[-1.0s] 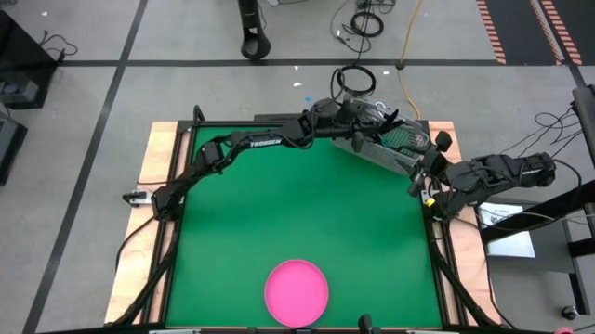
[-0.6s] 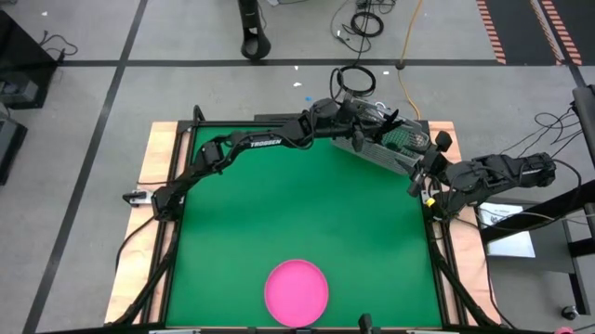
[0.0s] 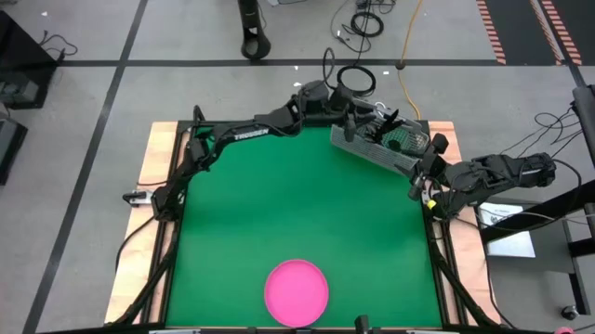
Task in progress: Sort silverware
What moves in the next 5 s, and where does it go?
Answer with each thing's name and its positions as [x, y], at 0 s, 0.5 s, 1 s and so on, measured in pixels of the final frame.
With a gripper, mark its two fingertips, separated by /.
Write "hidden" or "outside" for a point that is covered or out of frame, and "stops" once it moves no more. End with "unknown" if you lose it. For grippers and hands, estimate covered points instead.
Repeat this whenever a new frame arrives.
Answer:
robot's left gripper: [374, 110]/[376, 116] [346, 94]/[348, 103] [299, 109]/[301, 118] [253, 126]/[256, 135] [238, 145]/[241, 153] [226, 153]/[229, 160] [224, 161]/[226, 167] [230, 168]/[232, 174] [235, 177]/[236, 184] stops
robot's right gripper: [394, 164]/[400, 152] [393, 164]/[399, 152] [387, 170]/[392, 157] [382, 171]/[387, 159] [382, 177]/[386, 166] [374, 196]/[376, 185] [373, 203]/[374, 193] [375, 206]/[374, 195] [375, 215]/[372, 204] stops

